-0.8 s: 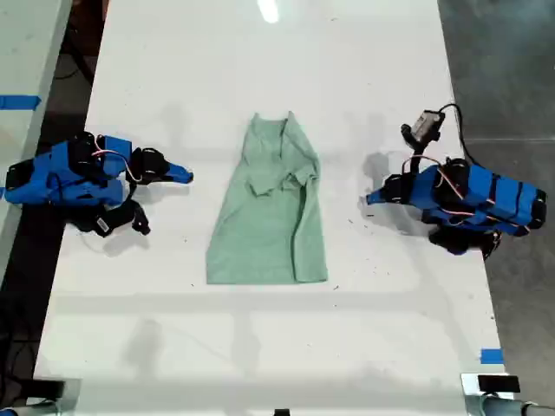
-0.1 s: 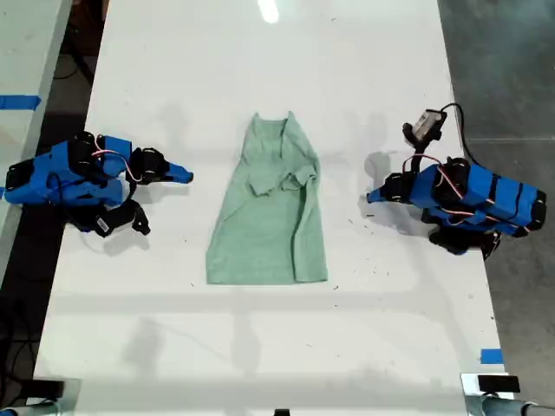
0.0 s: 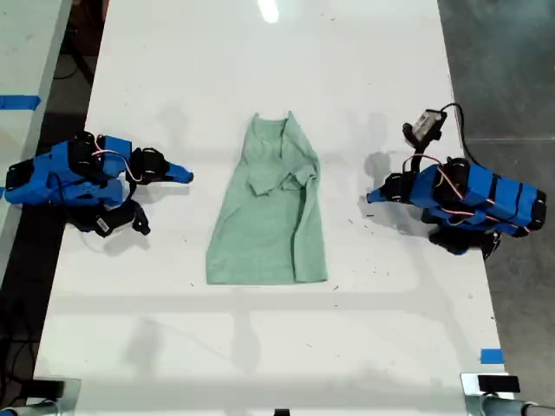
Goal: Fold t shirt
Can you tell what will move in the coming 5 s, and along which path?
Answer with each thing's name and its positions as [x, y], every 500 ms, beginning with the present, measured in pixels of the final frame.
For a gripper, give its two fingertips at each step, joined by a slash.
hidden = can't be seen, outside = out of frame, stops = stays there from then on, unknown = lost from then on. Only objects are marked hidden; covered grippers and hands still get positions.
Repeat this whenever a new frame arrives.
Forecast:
robot's left gripper: [191, 181]/[191, 181] [184, 192]/[184, 192] [182, 216]/[182, 216] [204, 238]/[210, 237] [213, 251]/[222, 251] [209, 249]/[216, 249] [206, 246]/[206, 246] [228, 234]/[228, 234] [269, 239]/[269, 239] [278, 244]/[285, 245] [267, 228]/[271, 229]

